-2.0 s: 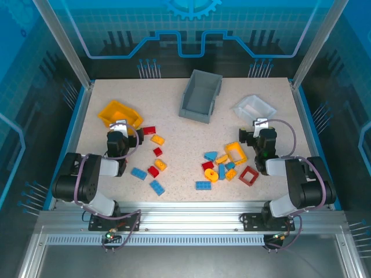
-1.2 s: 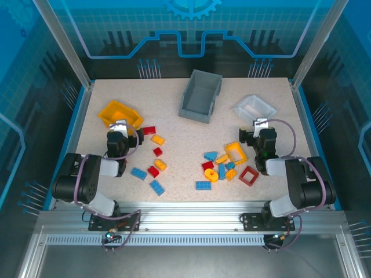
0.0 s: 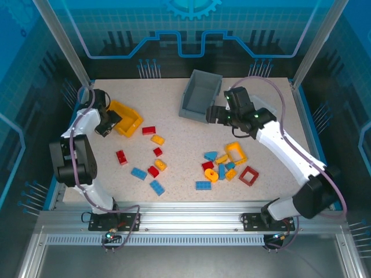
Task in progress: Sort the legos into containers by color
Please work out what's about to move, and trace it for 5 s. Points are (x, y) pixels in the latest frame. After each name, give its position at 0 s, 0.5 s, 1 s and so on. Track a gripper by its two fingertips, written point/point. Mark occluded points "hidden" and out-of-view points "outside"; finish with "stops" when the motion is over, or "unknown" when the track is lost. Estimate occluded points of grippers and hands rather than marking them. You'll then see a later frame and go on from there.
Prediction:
yellow bin: (121, 118) (131, 116) (147, 119) (154, 118) (157, 115) (161, 113) stops
gray bin: (201, 96) (201, 96) (201, 96) (198, 100) (196, 106) (193, 109) (194, 108) (200, 111) stops
clear bin: (255, 112) (255, 112) (255, 112) (255, 112) (255, 112) (255, 112) (255, 112) (255, 112) (255, 112) (255, 109) (246, 110)
red rectangular brick: (149, 130) (150, 131) (152, 141) (153, 141) (153, 139) (152, 137) (152, 136) (152, 136) hidden hidden hidden
yellow rectangular brick: (158, 140) (158, 140) (165, 145) stops
robot's left gripper: (108, 131)/(117, 122) (120, 125)/(123, 123) (136, 125)/(137, 124) (138, 124)/(140, 124) (144, 118)/(145, 118) (149, 116)/(150, 116) (146, 115)/(153, 115) (151, 115)/(163, 113) (170, 133)/(181, 132) (176, 137)/(186, 138) (176, 137)/(186, 137)
robot's right gripper: (211, 114)/(229, 116) (215, 103)/(231, 105) (213, 98)/(229, 100) (213, 99)/(219, 100) (211, 110)/(214, 110) (206, 109)/(210, 109) (209, 111)/(220, 111) (253, 113)/(260, 127) (251, 116)/(251, 131) (251, 108)/(250, 122) (251, 115)/(251, 120)

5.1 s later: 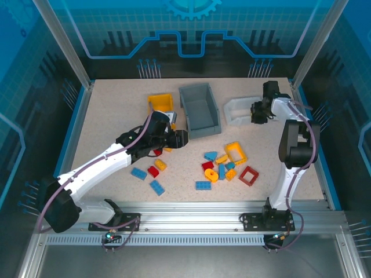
gray bin: (200, 111) (200, 111) (197, 111) (194, 111) (190, 111) stops
clear bin: (244, 111) (244, 111) (230, 109) (225, 111) (221, 112) stops
yellow window frame brick: (235, 153) (235, 153) (235, 153) (235, 153) (235, 153) (235, 153) (235, 152) (231, 134) (226, 126) (221, 121) (217, 116)
robot's left gripper: (175, 136)/(186, 137) (179, 138)/(190, 138) (175, 142)/(186, 142) (172, 144)/(183, 144) (167, 143)/(179, 143) (173, 154)/(184, 154) (186, 166)/(196, 167) (180, 161)/(190, 162) (182, 148)/(194, 149) (192, 143)/(204, 145) (160, 140)/(173, 138)
robot's right gripper: (252, 116)/(252, 119) (259, 111)/(259, 111) (239, 105)/(240, 105) (226, 108)/(227, 109) (228, 102)/(237, 105) (239, 139)/(248, 140) (240, 150)/(244, 150) (241, 137)/(241, 137) (226, 110)/(226, 110) (221, 111)/(226, 112) (216, 97)/(226, 99)

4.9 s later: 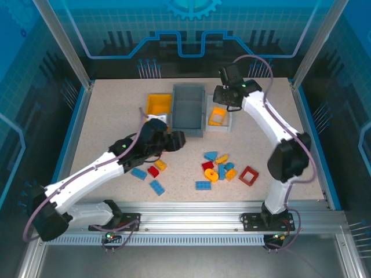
blue rectangular brick: (139, 173) (139, 173) (139, 173) (138, 173) (138, 174) hidden hidden hidden (161, 110) stops
red window frame brick: (249, 176) (249, 176) hidden hidden hidden hidden hidden (249, 176) (248, 176) (236, 159) (211, 128)
robot's left gripper: (170, 138)/(183, 137) (130, 171)/(143, 162) (132, 181)/(143, 168) (136, 180)/(143, 169) (136, 178)/(141, 171) (151, 123)/(158, 118) (153, 115)/(164, 111) (160, 118)/(173, 114) (185, 161)/(196, 164) (184, 157)/(195, 160) (153, 126)/(167, 123)
robot's right gripper: (218, 97)/(227, 99) (186, 153)/(197, 146) (182, 170)/(192, 161) (185, 172)/(195, 164) (187, 169)/(197, 162) (185, 155)/(197, 149) (198, 151)/(211, 147) (254, 170)/(263, 176) (251, 177)/(257, 181) (254, 175)/(254, 175) (200, 116)/(200, 116)

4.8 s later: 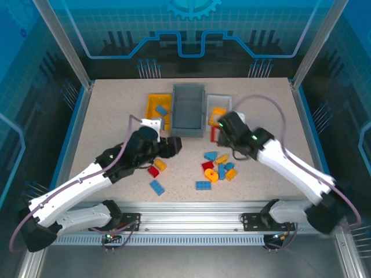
red window frame brick: (219, 134) (199, 118) (186, 110) (187, 118) stops
blue rectangular brick: (157, 187) (157, 187) (157, 187) (157, 187) (157, 187) (157, 187) (158, 151) (159, 115) stops
robot's left gripper: (166, 140)/(179, 140) (155, 123)/(168, 119) (155, 124)/(168, 120) (141, 140)/(154, 135) (148, 179)/(162, 174) (150, 190)/(159, 186) (152, 148)/(155, 146) (156, 111)/(160, 109) (150, 116)/(161, 112) (157, 126)/(169, 123) (170, 148)/(182, 147)
robot's right gripper: (227, 136)/(227, 136) (188, 105)/(188, 105) (187, 109)/(191, 109) (182, 99)/(190, 99) (183, 162)/(195, 155) (182, 171)/(194, 164) (200, 156)/(212, 153) (214, 147)/(226, 148) (225, 159)/(237, 162) (223, 155)/(231, 159) (222, 155)/(225, 157)

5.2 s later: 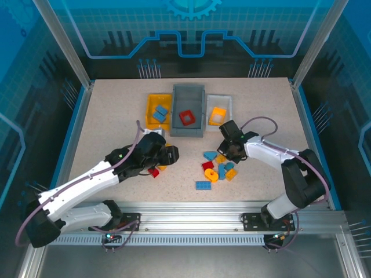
yellow curved brick: (221, 158) (239, 145) (242, 142) (242, 142) hidden hidden hidden (217, 117) stops
long red brick: hidden (122, 157) (122, 157) (122, 157) (122, 157) hidden hidden (122, 157) (141, 140) (179, 103) hidden
robot's left gripper: (164, 153)/(176, 152) (153, 163)/(165, 159) (186, 159)/(198, 158) (189, 154)/(201, 154) (184, 152)/(195, 151) (174, 145)/(186, 143) (122, 155)/(137, 144) (116, 164)/(127, 156) (134, 146)/(140, 144) (182, 106)/(188, 106) (187, 106)/(194, 106)
robot's right gripper: (225, 153)/(226, 153) (219, 115)/(219, 115) (233, 133)/(247, 136) (237, 146)/(245, 146) (230, 137)/(234, 137) (214, 118)/(220, 119) (206, 114)/(218, 114) (174, 154)/(186, 148) (184, 152)/(196, 149) (203, 141)/(215, 142) (205, 130)/(217, 132)

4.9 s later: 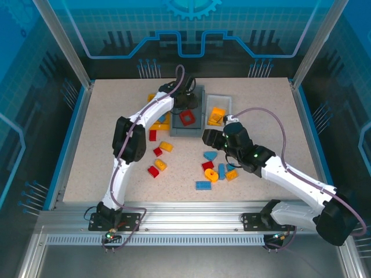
yellow square brick: (231, 175) (231, 175) (232, 176) (232, 177) (235, 176) hidden (219, 115) stops
robot's left gripper: (188, 105)/(193, 105) (186, 108)/(195, 106) (190, 115)/(201, 115) (186, 137)/(197, 138) (186, 138)/(197, 140) (196, 148)/(207, 151) (190, 150)/(203, 152) (172, 157)/(185, 154) (194, 179)/(204, 189) (199, 180)/(203, 193) (200, 184)/(202, 190)
robot's right gripper: (206, 132)/(218, 134) (217, 144)/(229, 148) (229, 169)/(240, 177) (227, 171)/(235, 178) (232, 173)/(237, 177) (219, 123)/(224, 125) (214, 111)/(222, 113) (218, 105)/(229, 107) (224, 155)/(237, 155) (228, 166)/(241, 166) (229, 167)/(241, 168)

